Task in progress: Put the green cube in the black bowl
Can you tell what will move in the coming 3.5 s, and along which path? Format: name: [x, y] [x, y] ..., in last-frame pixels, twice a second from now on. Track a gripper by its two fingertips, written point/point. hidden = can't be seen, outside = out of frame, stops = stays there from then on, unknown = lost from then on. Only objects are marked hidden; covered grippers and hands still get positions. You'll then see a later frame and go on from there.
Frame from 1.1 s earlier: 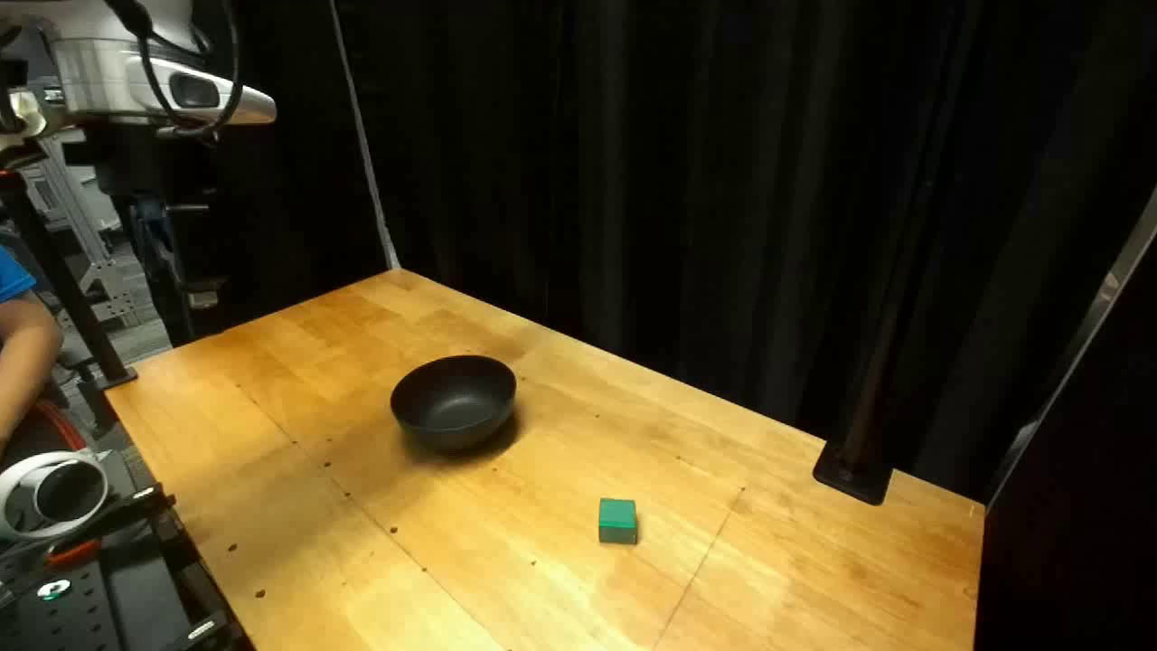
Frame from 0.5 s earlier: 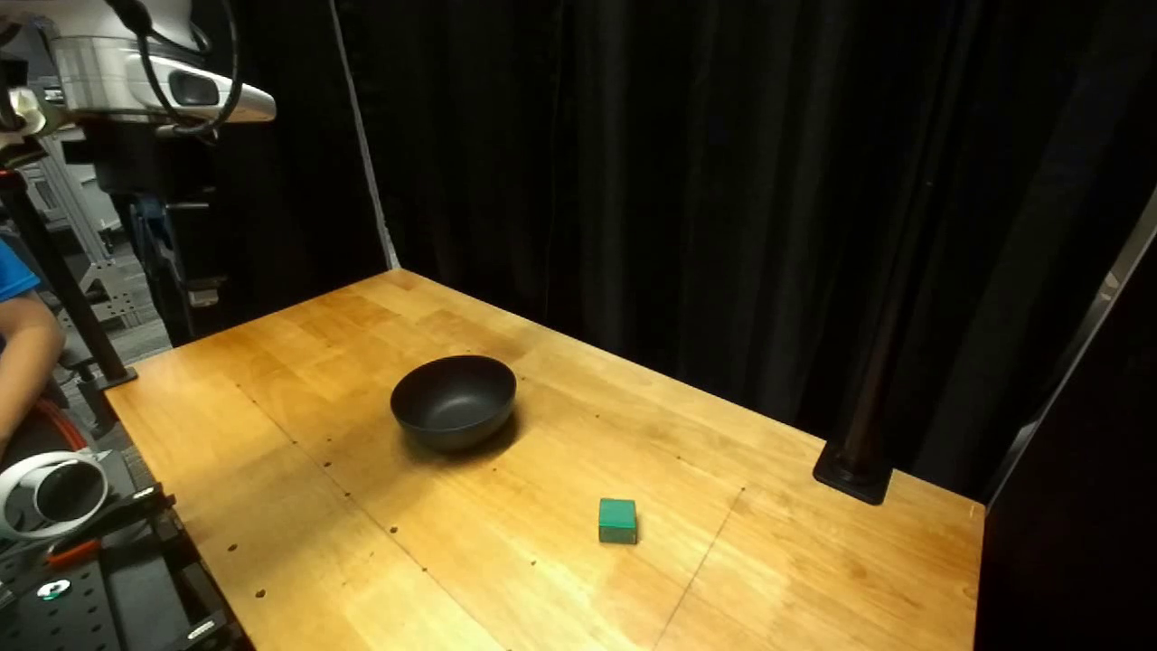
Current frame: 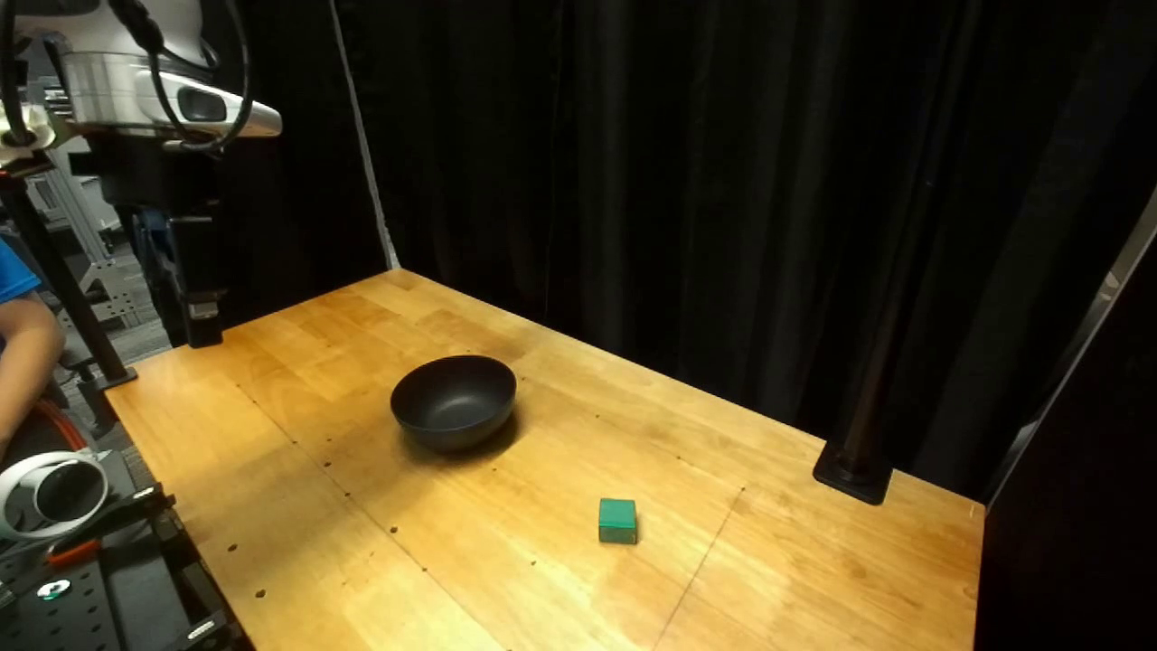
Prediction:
green cube: [618, 521] [618, 521] [618, 521] [618, 521] [618, 521] [618, 521] [613, 514] [604, 503]
gripper: [209, 344]/[182, 329] [203, 346]/[177, 330] [284, 345]/[275, 322] [464, 362]/[461, 326] [559, 466]/[571, 410] [601, 531]/[620, 471] [620, 538]/[629, 505] [589, 501]/[597, 477]

